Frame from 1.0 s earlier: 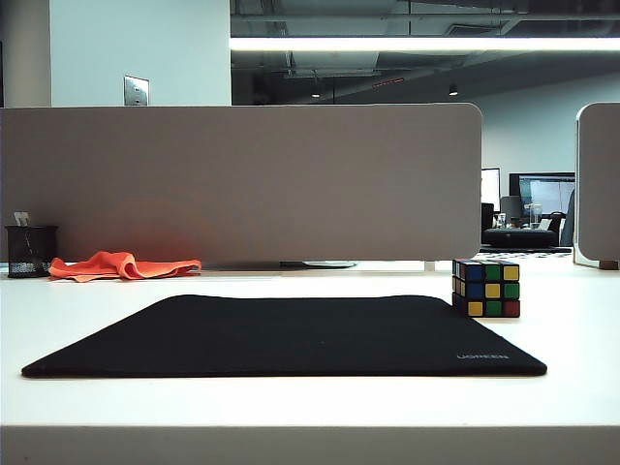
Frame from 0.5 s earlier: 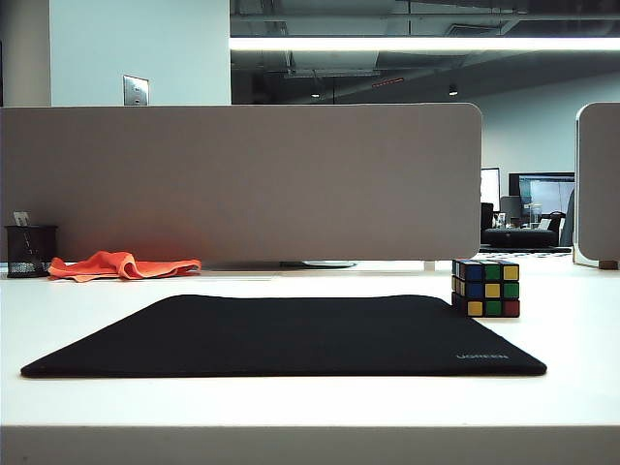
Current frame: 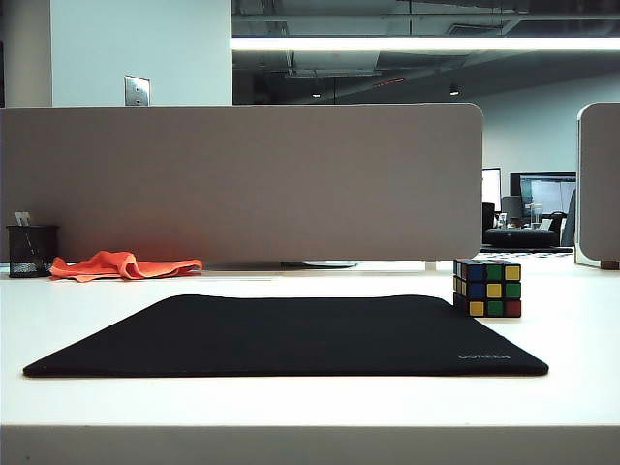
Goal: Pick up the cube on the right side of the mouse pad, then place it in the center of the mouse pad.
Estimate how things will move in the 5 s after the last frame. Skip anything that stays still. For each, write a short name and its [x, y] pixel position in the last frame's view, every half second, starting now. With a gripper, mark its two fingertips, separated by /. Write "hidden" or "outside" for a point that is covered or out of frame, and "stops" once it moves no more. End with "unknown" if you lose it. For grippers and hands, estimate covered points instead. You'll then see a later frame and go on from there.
Rubik's cube: [486, 288] [486, 288] [486, 288] [486, 288] [486, 288] [486, 288] [486, 288] [488, 288] [489, 288] [448, 228] [352, 175]
left gripper: outside outside [64, 51]/[60, 59] [85, 47]/[69, 61] [107, 42]/[78, 63] [119, 44]/[79, 73] [118, 46]/[79, 76] [117, 49]/[78, 79] [116, 53]/[77, 83] stops
right gripper: outside outside outside outside [500, 80]/[574, 95] [473, 168]/[547, 177] [465, 257]/[538, 260] [465, 268]/[530, 270] [465, 278]/[521, 280] [425, 220]/[481, 223] [330, 166]/[386, 173]

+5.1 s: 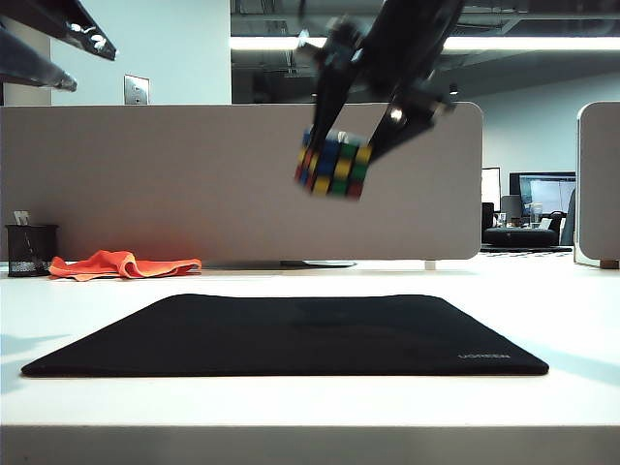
Rubik's cube: [333, 165] [314, 271] [314, 291] stops
left gripper: [115, 57]/[77, 88] [112, 63]/[74, 94] [108, 66]/[78, 90] [77, 64]/[65, 72] [15, 40]/[7, 45] outside outside outside outside outside outside
right gripper: [312, 155]/[367, 163] [290, 260]/[348, 261] [313, 223]/[367, 225] [423, 98]/[453, 100] [571, 29]/[606, 25] outside outside outside outside outside outside

